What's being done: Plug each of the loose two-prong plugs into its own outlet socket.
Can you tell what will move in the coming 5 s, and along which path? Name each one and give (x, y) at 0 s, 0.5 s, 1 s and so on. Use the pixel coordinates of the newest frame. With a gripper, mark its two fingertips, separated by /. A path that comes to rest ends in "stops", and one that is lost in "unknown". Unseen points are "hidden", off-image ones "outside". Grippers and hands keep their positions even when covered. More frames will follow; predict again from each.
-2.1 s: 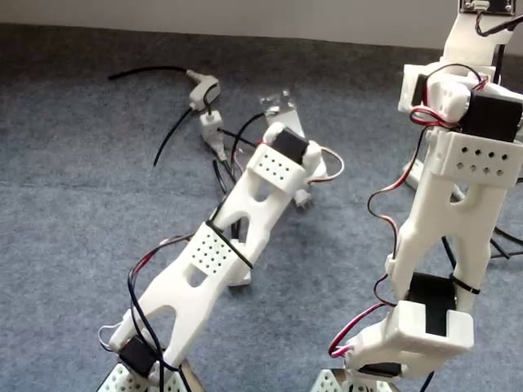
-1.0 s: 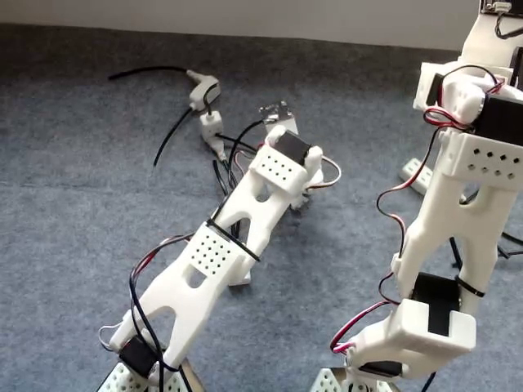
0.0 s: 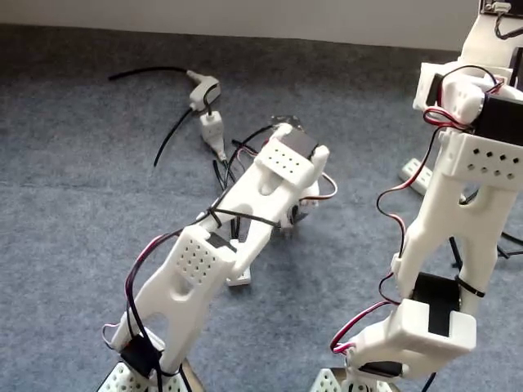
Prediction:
white two-prong plug with black cord: (284, 218) (283, 222) (287, 223) (293, 221) (297, 218) (296, 215) (295, 211) (294, 210) (294, 210) (289, 210) (281, 209)
left gripper: (277, 224)/(293, 221) (276, 226)/(293, 224) (280, 226)/(297, 225) (287, 226)/(303, 225) (290, 224)/(307, 223) (289, 220)/(306, 219) (288, 216)/(304, 215) (288, 215)/(304, 214) (288, 216)/(305, 215) (282, 216)/(300, 216) (274, 216)/(291, 216)
right gripper: (466, 124)/(474, 125) (457, 130)/(465, 131) (454, 132)/(462, 133) stops

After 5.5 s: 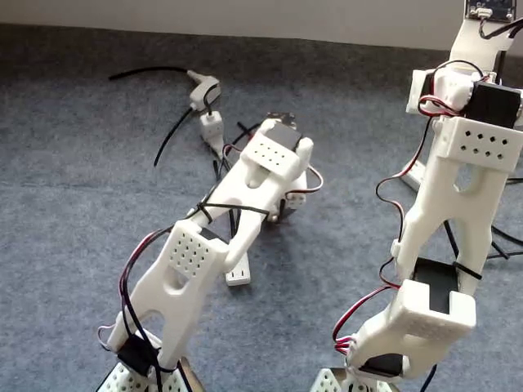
white two-prong plug with black cord: (273, 209) (272, 208) (271, 208) (271, 208) (271, 207) (271, 207) (266, 204) (260, 171) hidden (273, 56) (217, 69)
left gripper: (265, 216)/(282, 216) (264, 216)/(281, 216) (263, 216)/(280, 216) (263, 216)/(279, 216) (262, 213)/(279, 213) (263, 212)/(279, 212) (258, 208)/(273, 207) (253, 178)/(268, 177) (255, 128)/(269, 126) (267, 84)/(283, 77) (222, 77)/(237, 68)
right gripper: (454, 132)/(462, 133) (461, 133)/(469, 134) (463, 134)/(472, 135) (463, 134)/(472, 135) (463, 134)/(472, 135) (463, 134)/(472, 135) (463, 134)/(472, 135) (463, 134)/(472, 135) (463, 134)/(472, 135) (444, 131)/(452, 132) (395, 130)/(403, 130)

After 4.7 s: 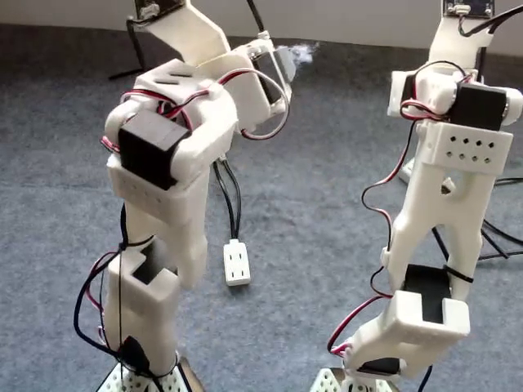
white two-prong plug with black cord: (273, 56) (180, 78) (212, 85) (213, 106) (227, 131) (242, 147) (243, 158) (243, 156) (241, 151) (243, 149) (240, 146)
left gripper: (273, 67)/(290, 57) (188, 83)/(202, 75) (217, 93)/(231, 88) (218, 109)/(231, 105) (231, 131)/(244, 127) (246, 146)/(259, 141) (246, 155)/(259, 149) (247, 153)/(260, 146) (246, 148)/(258, 144) (248, 149)/(261, 150) (244, 147)/(257, 147)
right gripper: (435, 130)/(443, 131) (368, 131)/(376, 129) (306, 158)/(313, 154) (264, 185)/(270, 180) (251, 190)/(257, 185) (244, 192)/(250, 186) (239, 194)/(247, 188) (241, 190)/(248, 185) (253, 162)/(261, 158) (281, 150)/(288, 147) (309, 146)/(316, 144)

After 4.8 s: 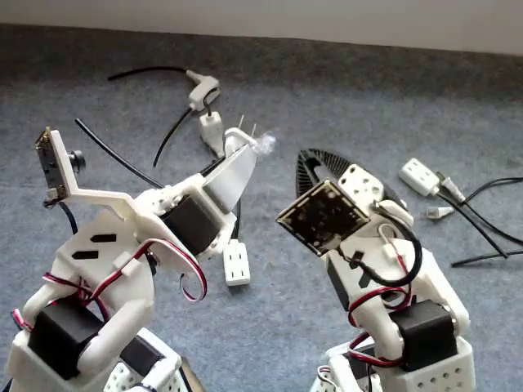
white two-prong plug with black cord: (236, 147) (246, 145) (257, 142) (289, 165) (309, 202) (312, 194) hidden hidden hidden hidden hidden
left gripper: (241, 147)/(254, 147) (248, 146)/(261, 146) (254, 145)/(269, 145) (285, 163)/(302, 167) (305, 185)/(321, 195) (311, 180)/(326, 190) (304, 181)/(318, 189) (289, 189)/(304, 195) (275, 198)/(289, 202) (263, 211)/(276, 216) (253, 228)/(264, 236)
right gripper: (300, 152)/(307, 149) (323, 138)/(330, 136) (346, 123)/(353, 122) (349, 116)/(356, 114) (312, 121)/(320, 119) (318, 109)/(325, 108) (354, 104)/(362, 103) (402, 107)/(410, 107) (451, 109)/(459, 110) (469, 113)/(478, 114) (469, 117)/(477, 119)

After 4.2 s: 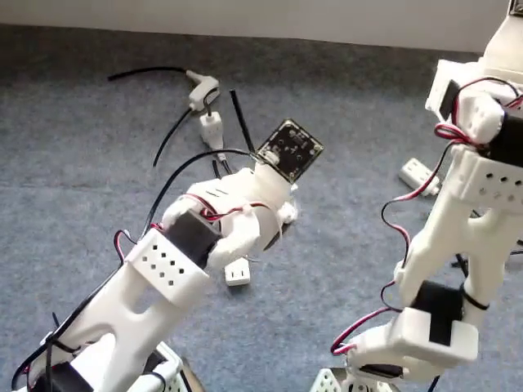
white outlet socket with black cord: (237, 262) (237, 262) (237, 262) (237, 262) (237, 262) (237, 262) (237, 262) hidden hidden (238, 260) (250, 256)
left gripper: (269, 201)/(284, 204) (259, 218)/(272, 224) (249, 235)/(260, 244) (239, 252)/(248, 264) (239, 253)/(248, 264) (239, 254)/(248, 266) (239, 256)/(247, 267) (234, 256)/(242, 268) (230, 255)/(238, 270) (233, 234)/(241, 262) (223, 155)/(235, 177)
right gripper: (470, 110)/(478, 112) (469, 114)/(477, 116) (468, 118)/(476, 121) (467, 122)/(476, 125) (467, 122)/(476, 125) (469, 123)/(477, 125) (473, 124)/(481, 127) stops

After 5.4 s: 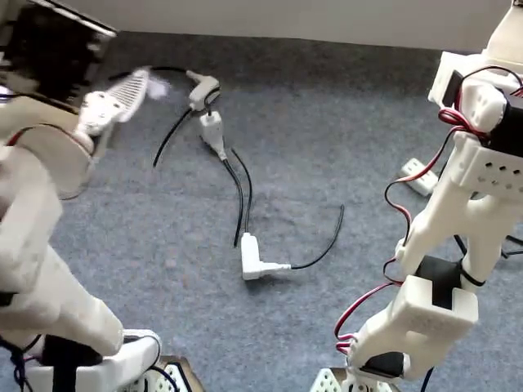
white two-prong plug with black cord: (272, 267) (272, 267) (272, 267) (272, 267) hidden hidden hidden (335, 118) (327, 124) (329, 110) (329, 107)
white outlet socket with black cord: (250, 256) (250, 256) (250, 256) (250, 256) (250, 256) hidden hidden hidden (305, 135) (309, 117) (310, 114)
left gripper: (127, 74)/(147, 69) (74, 167)/(97, 169) (82, 248)/(108, 252) (100, 276)/(123, 280) (100, 277)/(123, 281) (101, 278)/(123, 281) (101, 278)/(123, 281) (104, 282)/(126, 285) (111, 282)/(133, 285) stops
right gripper: (473, 124)/(481, 127) (374, 148)/(384, 148) (285, 202)/(304, 200) (242, 251)/(269, 246) (241, 262)/(265, 257) (273, 229)/(294, 221) (314, 185)/(330, 174) (315, 146)/(328, 132) (313, 132)/(325, 121) (318, 108)/(337, 91) outside

